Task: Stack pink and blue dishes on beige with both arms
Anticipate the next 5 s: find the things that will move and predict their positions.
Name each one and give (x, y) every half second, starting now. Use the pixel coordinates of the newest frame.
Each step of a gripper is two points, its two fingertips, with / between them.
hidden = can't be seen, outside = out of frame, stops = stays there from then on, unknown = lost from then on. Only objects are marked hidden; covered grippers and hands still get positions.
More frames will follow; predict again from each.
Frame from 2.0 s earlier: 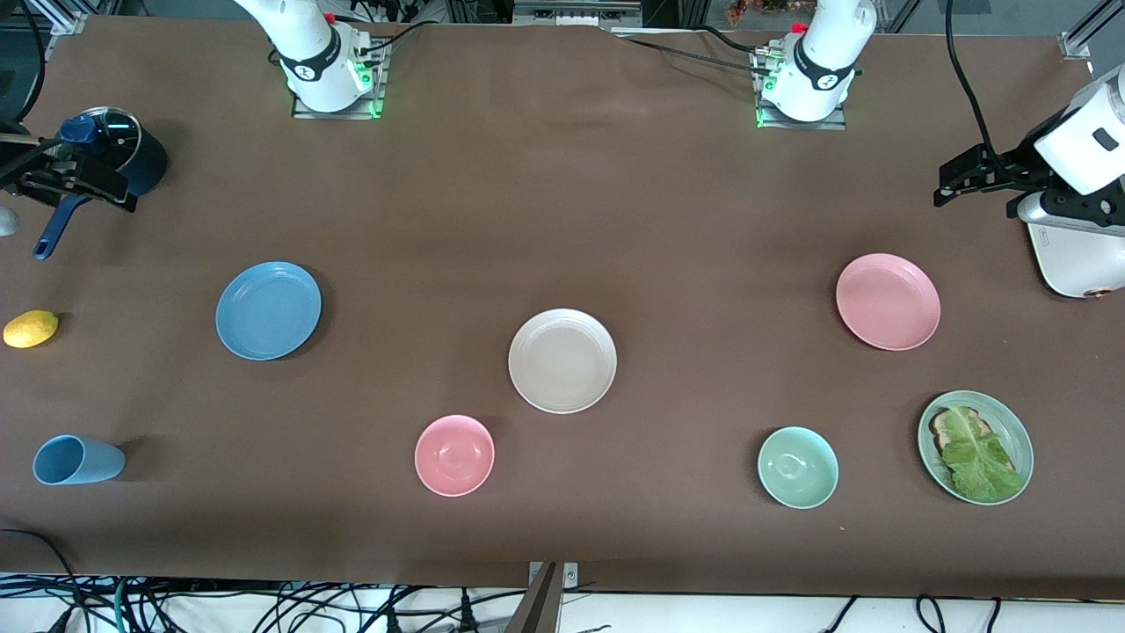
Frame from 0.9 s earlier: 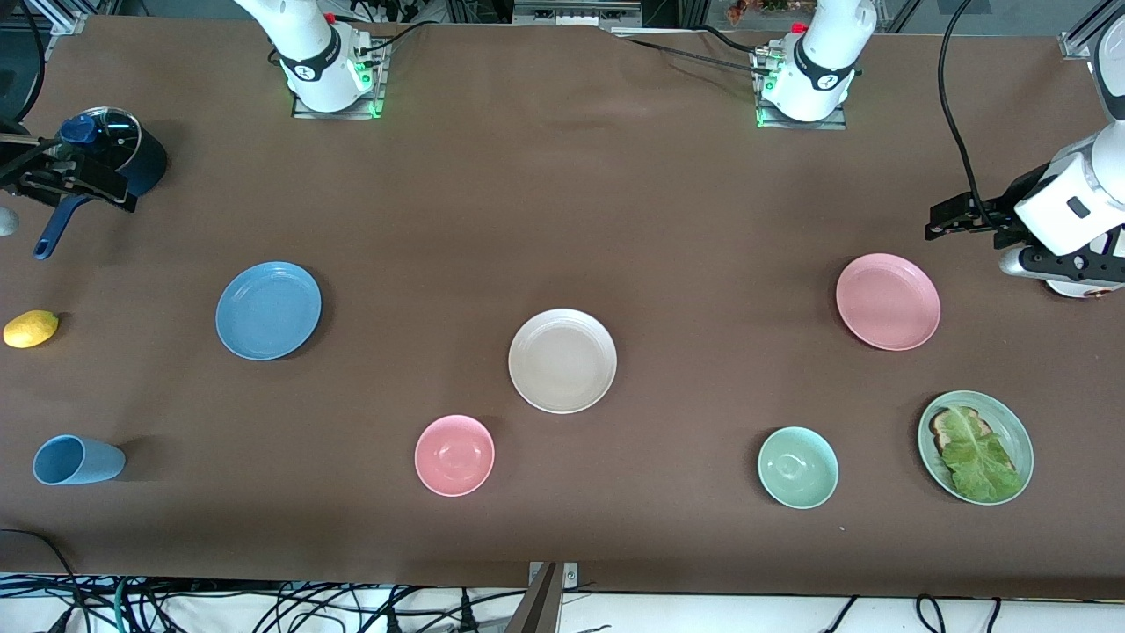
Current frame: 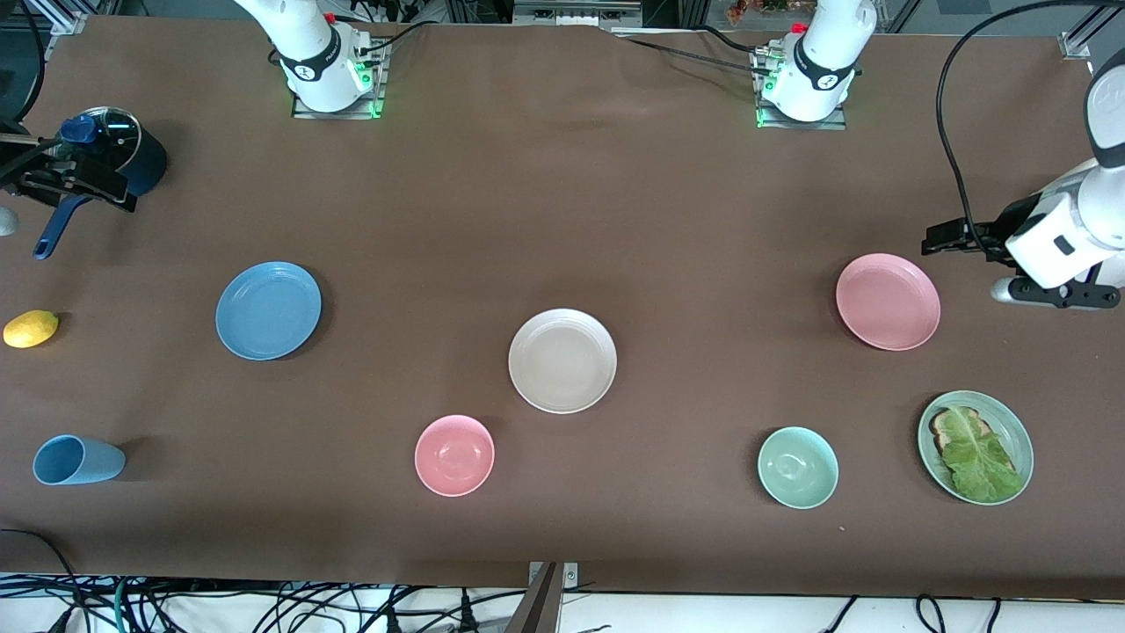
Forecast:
robot's left gripper: (926, 248)/(985, 254) (930, 290)/(985, 296) (932, 306)/(983, 315) (943, 304)/(991, 314) (922, 319)/(965, 329) (918, 321)/(959, 330) (915, 321)/(954, 331) (911, 317)/(949, 329) (928, 287)/(964, 296) (925, 290)/(953, 297) (921, 290)/(952, 298)

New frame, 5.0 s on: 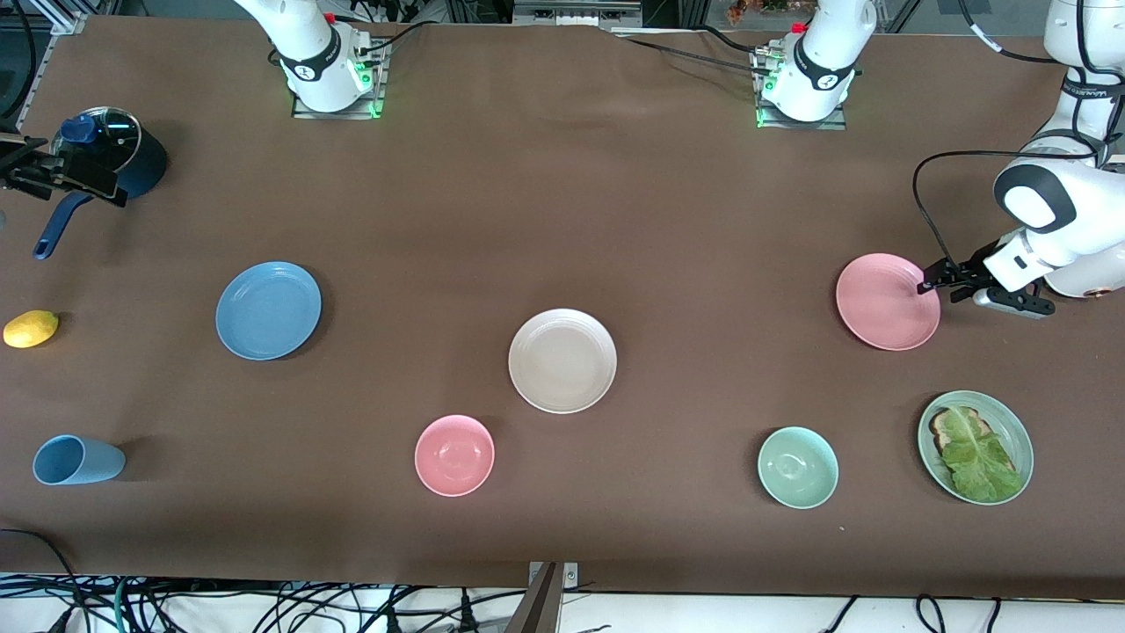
pink plate: (888, 301) (888, 301) (886, 293) (889, 301) (853, 314) (769, 321) (689, 328) (634, 341) (600, 348) (576, 355) (567, 362)
robot's left gripper: (921, 290)/(953, 298) (925, 297)/(942, 300) (933, 300)/(935, 300) (949, 302)/(951, 302) (906, 314)/(909, 315) (822, 311)/(824, 311) (736, 303)/(738, 302) (677, 312)/(680, 311) (639, 314)/(641, 312) (613, 317)/(615, 316) (603, 324)/(604, 322)

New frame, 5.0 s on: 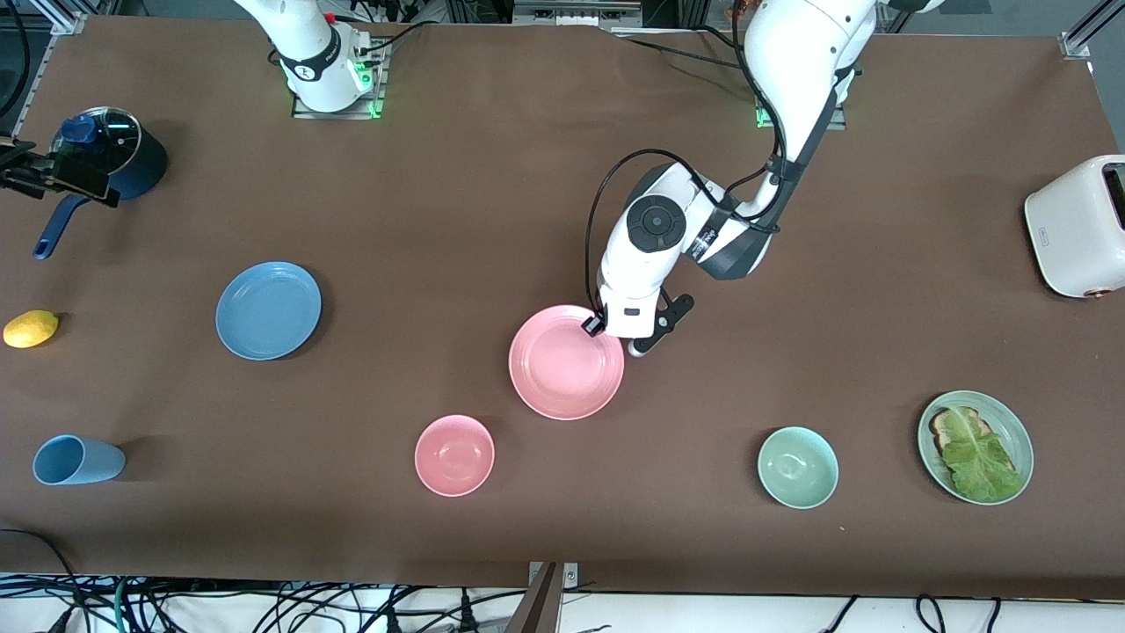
blue plate: (269, 311) (269, 311) (269, 311) (269, 311) (269, 311) (269, 311) (269, 311) (268, 316) (264, 327) (281, 328) (361, 332)
robot's left gripper: (603, 324)/(605, 323) (599, 331)/(612, 319) (615, 350)/(651, 322) (660, 351)/(705, 331) (710, 356)/(762, 344) (788, 355)/(844, 354) (872, 333)/(933, 337) (922, 293)/(988, 298) (937, 277)/(1007, 285) (938, 273)/(1009, 280) (947, 263)/(1020, 270)
robot's right gripper: (45, 192)/(113, 201) (41, 192)/(109, 201) (41, 192)/(109, 201) (83, 212)/(145, 220) (138, 272)/(187, 284) (168, 303)/(204, 312) (195, 311)/(222, 318) (214, 312)/(230, 316) (223, 315)/(224, 316) (216, 311)/(218, 312) (256, 299)/(258, 300)

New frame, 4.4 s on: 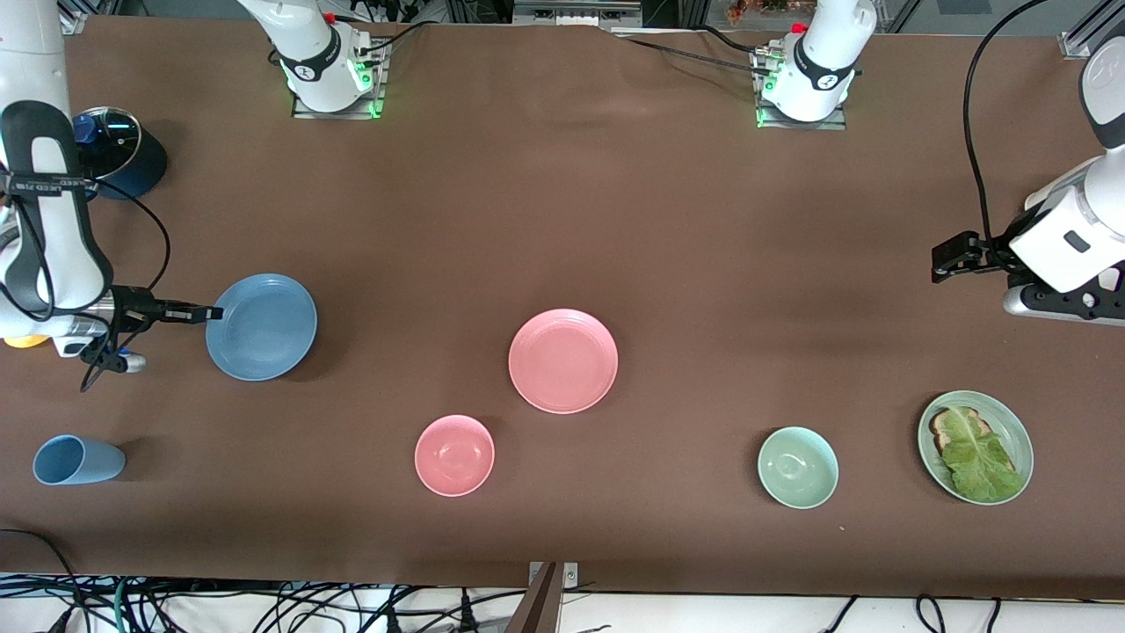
blue plate: (262, 327) (342, 331) (421, 335) (483, 339) (513, 343) (543, 347) (565, 350) stops
robot's right gripper: (218, 313)/(220, 314) (238, 300)/(240, 300) (345, 301)/(347, 301) (454, 335)/(456, 336) (505, 342)/(507, 343) (510, 339)/(512, 339) (513, 338)/(515, 338) (514, 340)/(516, 340) (514, 340)/(516, 340) (509, 341)/(519, 342) (494, 340)/(532, 345)

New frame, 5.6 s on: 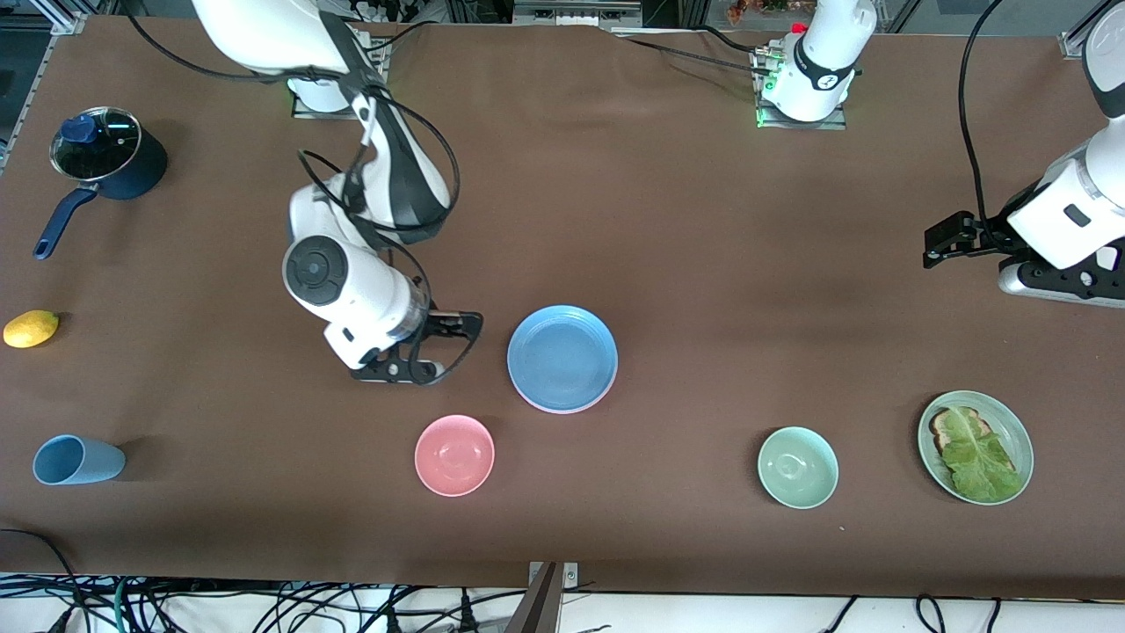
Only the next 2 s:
robot's left gripper: (928, 260)/(998, 269) (924, 260)/(994, 269) (924, 261)/(994, 270) (931, 259)/(1003, 268) (940, 240)/(1013, 248)
robot's right gripper: (418, 335)/(468, 336) (318, 300)/(377, 304) (193, 246)/(257, 251) (103, 211)/(171, 219) (95, 191)/(163, 201)

